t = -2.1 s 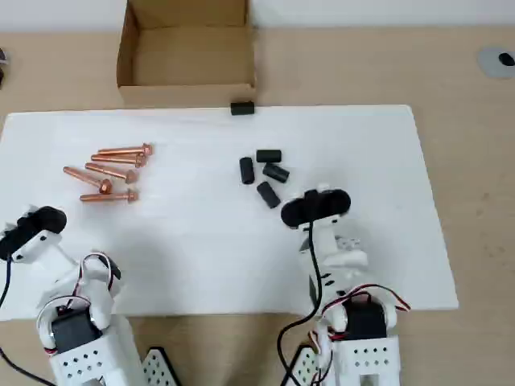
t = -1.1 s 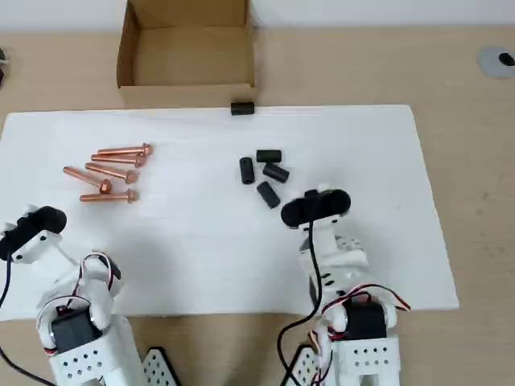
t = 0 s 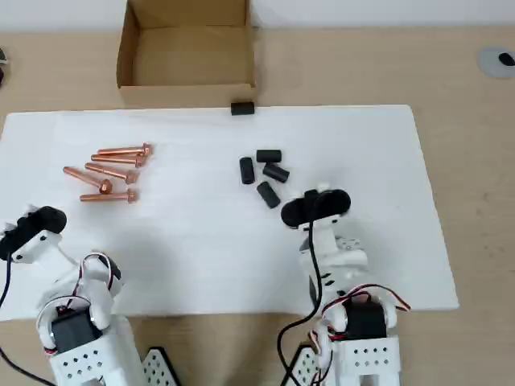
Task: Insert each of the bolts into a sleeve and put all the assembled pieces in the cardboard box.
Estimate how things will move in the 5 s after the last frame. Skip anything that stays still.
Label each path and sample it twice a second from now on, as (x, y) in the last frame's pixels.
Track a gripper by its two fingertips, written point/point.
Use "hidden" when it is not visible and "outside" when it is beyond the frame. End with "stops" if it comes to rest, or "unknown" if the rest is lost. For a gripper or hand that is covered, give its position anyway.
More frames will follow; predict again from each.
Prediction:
left gripper: (84, 272)/(94, 265) (84, 272)/(94, 265) (85, 271)/(96, 265) (88, 267)/(100, 263) (81, 242)/(98, 238) (69, 208)/(92, 202) (69, 204)/(94, 192) (76, 216)/(100, 196) (82, 228)/(107, 200) (88, 232)/(112, 200) (93, 230)/(117, 199)
right gripper: (325, 250)/(338, 248) (325, 250)/(338, 248) (325, 250)/(338, 248) (322, 245)/(337, 242) (322, 226)/(344, 222) (311, 185)/(338, 178) (295, 172)/(323, 163) (282, 185)/(309, 174) (269, 197)/(295, 185) (263, 205)/(287, 192) (262, 211)/(285, 196)

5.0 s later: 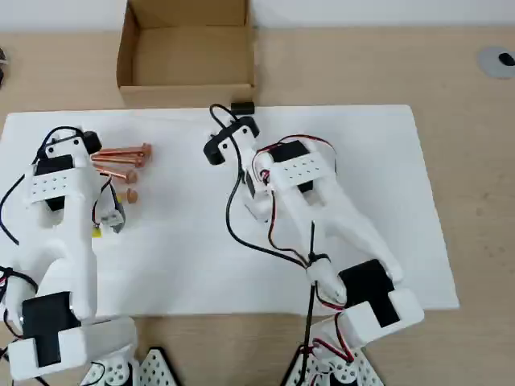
left gripper: (93, 230)/(117, 199) (86, 206)/(112, 191) (85, 209)/(112, 201) (85, 210)/(113, 205) (85, 209)/(112, 213) (85, 208)/(111, 222) (87, 201)/(111, 220) (95, 193)/(113, 210) (101, 190)/(114, 209) (109, 189)/(120, 207) (111, 188)/(120, 206)
right gripper: (262, 211)/(285, 196) (260, 203)/(279, 190) (258, 203)/(274, 193) (259, 201)/(274, 191) (263, 191)/(278, 182) (267, 181)/(282, 173) (273, 185)/(288, 177) (274, 191)/(290, 183) stops

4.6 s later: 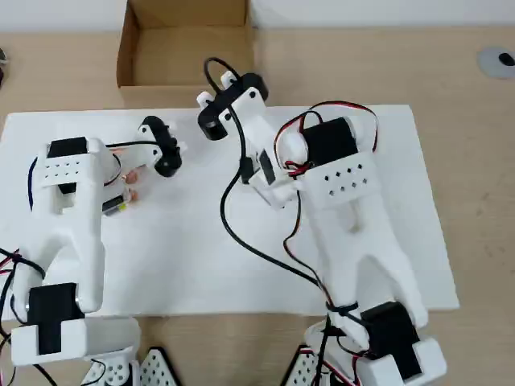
copper bolt: (109, 196) (109, 195) (109, 193) (109, 193) (110, 192) (113, 200) (114, 204) (113, 193) (110, 164) (84, 123) (89, 141)
left gripper: (111, 188)/(121, 207) (111, 188)/(120, 206) (112, 187)/(119, 205) (113, 183)/(118, 197) (115, 184)/(121, 195) (120, 194)/(125, 206) (119, 200)/(123, 212) (118, 188)/(123, 199) (115, 157)/(125, 165) (80, 123)/(95, 122) (86, 142)/(101, 140)
right gripper: (274, 191)/(290, 183) (274, 191)/(290, 183) (274, 191)/(290, 183) (274, 191)/(290, 183) (274, 191)/(290, 183) (274, 191)/(290, 183) (274, 191)/(290, 183) (274, 189)/(290, 181) (274, 185)/(290, 177) (277, 135)/(291, 125) (280, 152)/(295, 143)

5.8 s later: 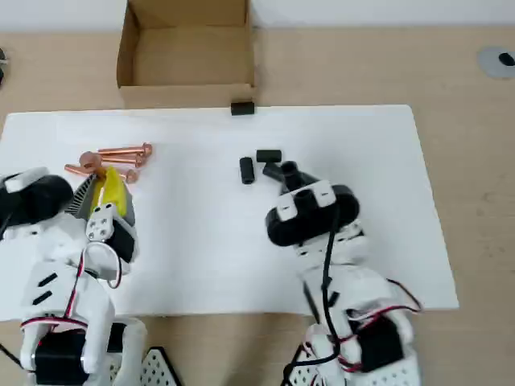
copper bolt: (98, 170) (100, 163) (159, 177) (166, 177) (173, 177) (180, 178) (180, 181) (182, 195) (187, 205) (209, 195) (232, 186)
black sleeve: (291, 175) (220, 206) (202, 219) (202, 218) (202, 218) (202, 218) (202, 217) (200, 214) (198, 216) (216, 204) (235, 193)
left gripper: (94, 173)/(110, 168) (97, 166)/(112, 157) (149, 175)/(165, 170) (157, 175)/(173, 172) (166, 176)/(181, 174) (174, 177)/(188, 175) (174, 180)/(189, 179) (175, 195)/(192, 191) (179, 204)/(197, 202) (146, 198)/(165, 194) (113, 191)/(133, 186)
right gripper: (284, 180)/(300, 173) (214, 211)/(229, 203) (196, 225)/(211, 213) (196, 225)/(210, 213) (196, 225)/(210, 213) (196, 224)/(209, 212) (196, 224)/(209, 211) (195, 220)/(208, 206) (194, 221)/(206, 207) (210, 207)/(225, 195) (225, 194)/(244, 183)

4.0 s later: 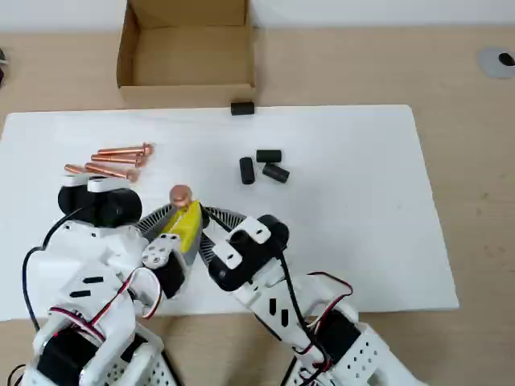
copper bolt: (187, 205) (209, 195) (232, 186) hidden hidden hidden hidden hidden hidden hidden hidden
black sleeve: (198, 216) (216, 204) (235, 193) hidden hidden hidden hidden hidden hidden hidden hidden
left gripper: (179, 204)/(197, 202) (146, 198)/(165, 194) (113, 191)/(133, 186) (97, 188)/(118, 181) (92, 187)/(114, 178) (88, 187)/(110, 176) (87, 188)/(108, 176) (88, 190)/(109, 179) (89, 193)/(110, 181) (91, 190)/(113, 179) (94, 185)/(116, 174)
right gripper: (194, 221)/(206, 207) (210, 207)/(225, 195) (225, 194)/(244, 183) (228, 164)/(247, 155) (221, 124)/(239, 116) (215, 84)/(232, 77) (214, 70)/(232, 64) (216, 74)/(237, 67) (218, 77)/(242, 69) (234, 107)/(256, 96) (253, 144)/(273, 129)

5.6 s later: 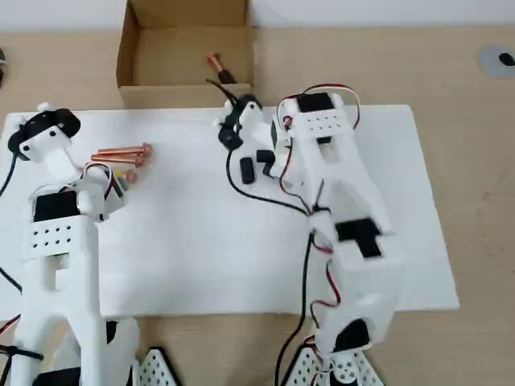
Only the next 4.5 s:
black sleeve: (247, 170) (247, 170) (246, 171) (245, 171) (223, 178) (185, 190) (165, 195) stops
black sleeve: (276, 173) (276, 174) (275, 175) hidden (256, 227) (227, 318) (207, 383) stops
black sleeve: (269, 156) (269, 156) (269, 156) hidden (258, 175) (259, 174) (260, 172) hidden hidden hidden
right gripper: (274, 176)/(291, 154) (278, 172)/(292, 149) (272, 172)/(285, 149) (263, 177)/(276, 152) (266, 170)/(277, 148) (265, 171)/(276, 150) (256, 178)/(269, 155) (250, 178)/(263, 157) (258, 172)/(268, 155) (264, 173)/(272, 156)

